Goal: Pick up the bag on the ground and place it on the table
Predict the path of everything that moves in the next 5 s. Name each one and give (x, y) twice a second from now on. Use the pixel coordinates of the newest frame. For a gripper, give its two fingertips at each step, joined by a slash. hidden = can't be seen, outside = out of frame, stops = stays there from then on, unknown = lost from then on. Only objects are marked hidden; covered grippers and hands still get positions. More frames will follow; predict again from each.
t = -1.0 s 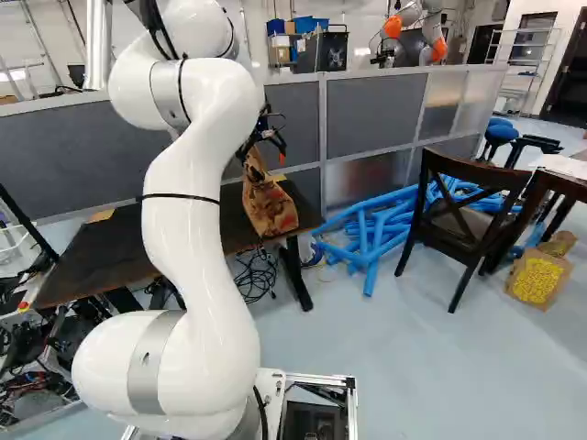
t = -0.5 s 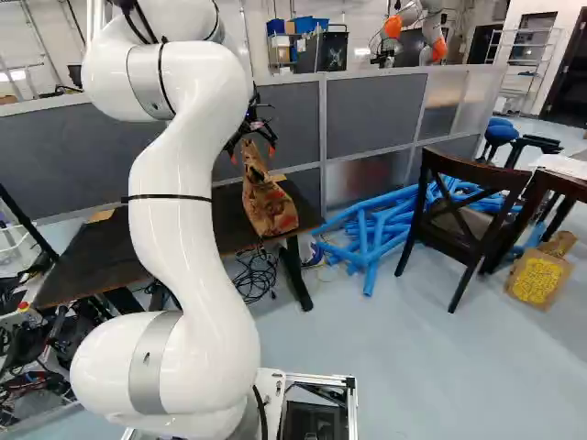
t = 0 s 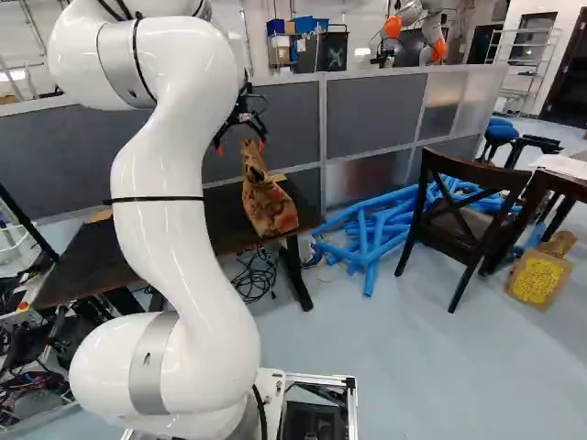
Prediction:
black gripper with orange fingertips: (221, 155)/(260, 149) (219, 151)/(259, 146) (218, 150)/(259, 145) (218, 151)/(259, 145) (218, 151)/(259, 145) (218, 151)/(259, 145) (221, 153)/(261, 146) (225, 155)/(264, 148) (230, 159)/(269, 153) (238, 166)/(276, 159) (245, 174)/(282, 166)

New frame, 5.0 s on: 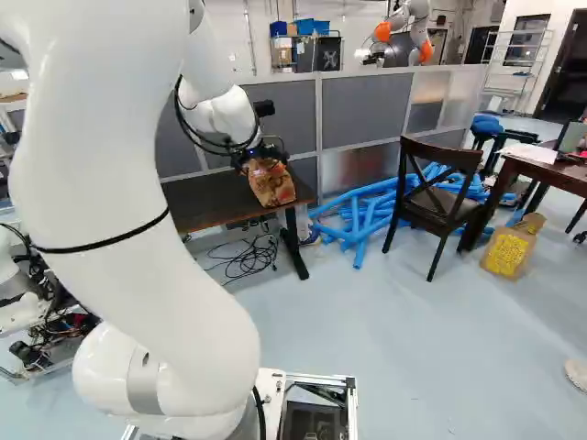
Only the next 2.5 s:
black gripper with orange fingertips: (245, 174)/(282, 166) (254, 186)/(287, 178) (258, 197)/(291, 188) (260, 206)/(293, 196) (261, 214)/(294, 204) (261, 223)/(295, 212)

